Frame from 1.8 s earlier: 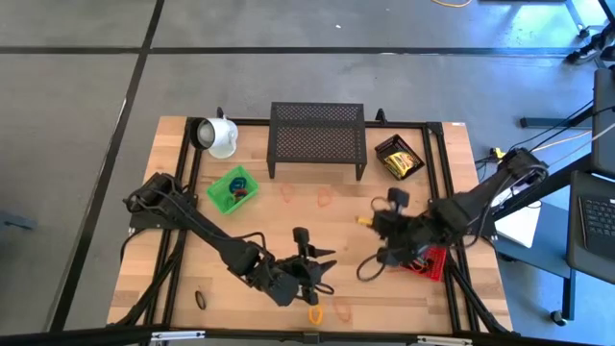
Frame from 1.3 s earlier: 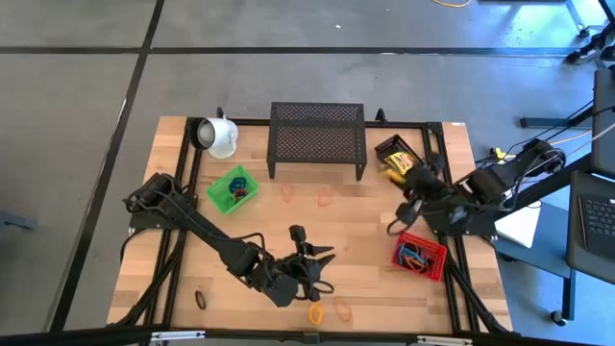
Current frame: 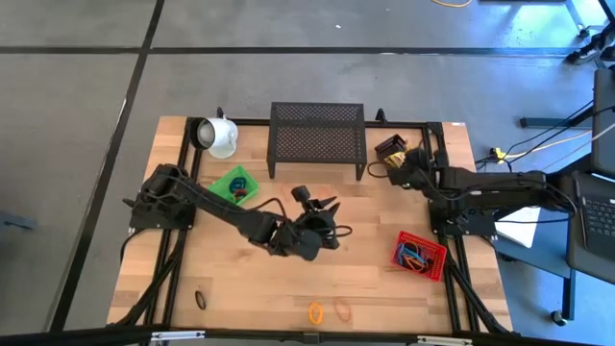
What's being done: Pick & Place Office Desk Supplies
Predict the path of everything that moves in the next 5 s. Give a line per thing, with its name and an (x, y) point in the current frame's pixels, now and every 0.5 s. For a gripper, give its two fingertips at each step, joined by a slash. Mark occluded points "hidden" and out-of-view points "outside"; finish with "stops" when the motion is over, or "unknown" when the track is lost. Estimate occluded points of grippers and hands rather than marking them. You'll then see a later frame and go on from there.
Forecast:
robot's left gripper: (335, 198)/(338, 202) (334, 198)/(336, 203) (336, 214)/(337, 218) (290, 249)/(292, 255) (225, 276)/(234, 284) (201, 299)/(212, 304) (194, 299)/(205, 303) (200, 304)/(207, 307) (204, 305)/(204, 305) (243, 272)/(243, 272) (294, 238)/(294, 238)
robot's right gripper: (407, 154)/(410, 153) (404, 151)/(406, 150) (397, 153)/(405, 149) (392, 145)/(405, 138) (390, 142)/(403, 135) (389, 142)/(402, 135) (389, 141)/(402, 134) (389, 141)/(402, 135) (391, 139)/(404, 133) (374, 146)/(385, 137) (362, 179)/(371, 169)

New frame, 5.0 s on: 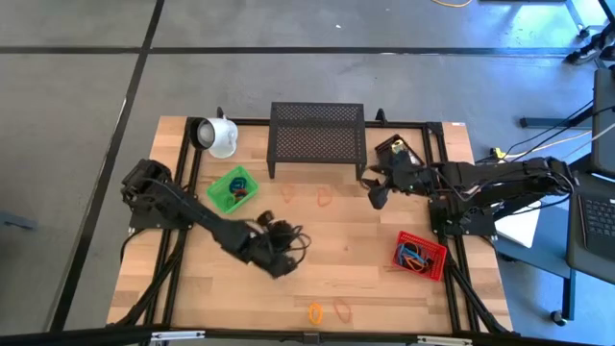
robot's left gripper: (294, 238)/(294, 238) (337, 224)/(337, 225) (339, 223)/(339, 223) (337, 225)/(337, 226) (337, 230)/(337, 230) (336, 229)/(337, 230) (334, 226)/(335, 231) (327, 217)/(329, 225) (312, 198)/(315, 204) (292, 195)/(294, 201) (287, 195)/(291, 203)
robot's right gripper: (362, 179)/(371, 169) (355, 190)/(362, 180) (349, 208)/(352, 194) (338, 228)/(337, 212) (331, 229)/(329, 213) (326, 225)/(325, 221) (326, 222)/(326, 221) (347, 223)/(347, 223) (398, 249)/(398, 249) (420, 251)/(421, 249) (418, 254)/(422, 247)

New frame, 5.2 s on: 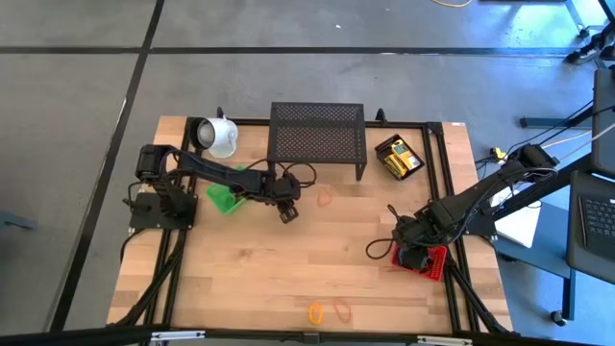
robot's left gripper: (287, 194)/(291, 201) (288, 197)/(291, 203) (291, 207)/(291, 207) (313, 228)/(313, 228) (332, 232)/(332, 233) (334, 235)/(334, 235) (336, 234)/(336, 234) (336, 234)/(336, 234) (336, 234)/(335, 238) (328, 203)/(329, 211) (324, 199)/(327, 206)
robot's right gripper: (417, 256)/(422, 246) (418, 258)/(424, 248) (419, 258)/(424, 250) (404, 260)/(406, 251) (359, 241)/(359, 230) (339, 235)/(338, 224) (332, 234)/(332, 223) (332, 231)/(332, 225) (333, 228)/(333, 228) (371, 252)/(371, 252) (407, 263)/(407, 262)

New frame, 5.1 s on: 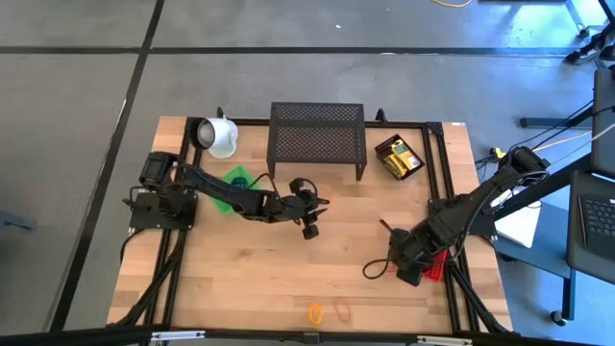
thin red rubber band: (325, 196) (325, 196) (325, 196) (325, 196) (325, 196) (325, 196) (328, 203) (336, 221) (341, 235) (344, 242) (346, 242)
robot's left gripper: (324, 201)/(326, 209) (324, 203)/(326, 212) (323, 211)/(323, 219) (321, 203)/(322, 211) (330, 203)/(330, 212) (323, 202)/(324, 210) (321, 205)/(321, 205) (332, 222)/(332, 222) (340, 237)/(340, 237) (342, 244)/(342, 244) (345, 242)/(345, 242)
robot's right gripper: (412, 263)/(412, 263) (416, 263)/(418, 258) (414, 267)/(420, 255) (413, 267)/(419, 256) (412, 266)/(418, 255) (411, 265)/(416, 254) (411, 265)/(417, 254) (386, 256)/(390, 243) (354, 247)/(356, 231) (344, 247)/(344, 231) (344, 248)/(343, 234)

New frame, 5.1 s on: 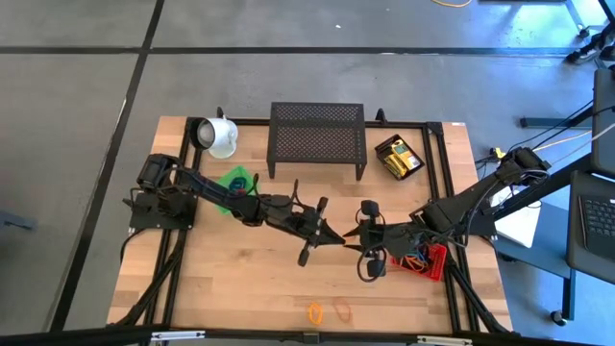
orange hair tie: (315, 313) (315, 313) (315, 313) (315, 313) (315, 313) (315, 313) (315, 313) (315, 313) (315, 306) (317, 296) (322, 278)
robot's left gripper: (345, 242)/(345, 242) (345, 242)/(344, 245) (342, 239)/(339, 249) (336, 254)/(333, 264) (317, 285)/(312, 294) (310, 295)/(305, 306) (310, 296)/(305, 308) (318, 308)/(312, 319) (316, 291)/(311, 301) (315, 290)/(315, 291) (322, 274)/(322, 274)
robot's right gripper: (344, 246)/(343, 236) (344, 242)/(344, 241) (376, 263)/(376, 263) (409, 276)/(409, 276) (420, 263)/(421, 262) (417, 267)/(422, 259) (413, 268)/(423, 255) (412, 267)/(421, 254) (410, 267)/(419, 254) (409, 267)/(419, 254) (401, 268)/(410, 255)

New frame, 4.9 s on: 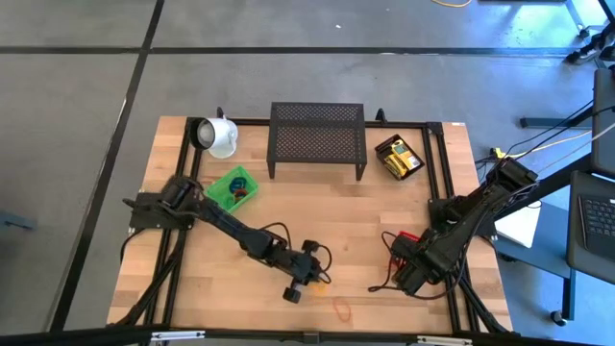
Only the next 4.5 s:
orange hair tie: (318, 288) (326, 258) (326, 242) hidden hidden hidden hidden hidden (227, 192) (227, 192)
robot's left gripper: (318, 281)/(318, 282) (328, 248)/(328, 249) (326, 236)/(326, 237) (291, 215)/(292, 216) (238, 182)/(239, 182) (231, 179)/(232, 182) (235, 181)/(239, 187) (260, 203)/(264, 210) (271, 229)/(274, 236) (272, 228)/(275, 235)
robot's right gripper: (408, 267)/(417, 255) (372, 264)/(380, 250) (347, 262)/(353, 246) (346, 266)/(351, 249) (346, 265)/(351, 249) (346, 266)/(351, 249) (350, 279)/(353, 262) (347, 306)/(344, 289) (343, 306)/(339, 290) (340, 298)/(339, 293)

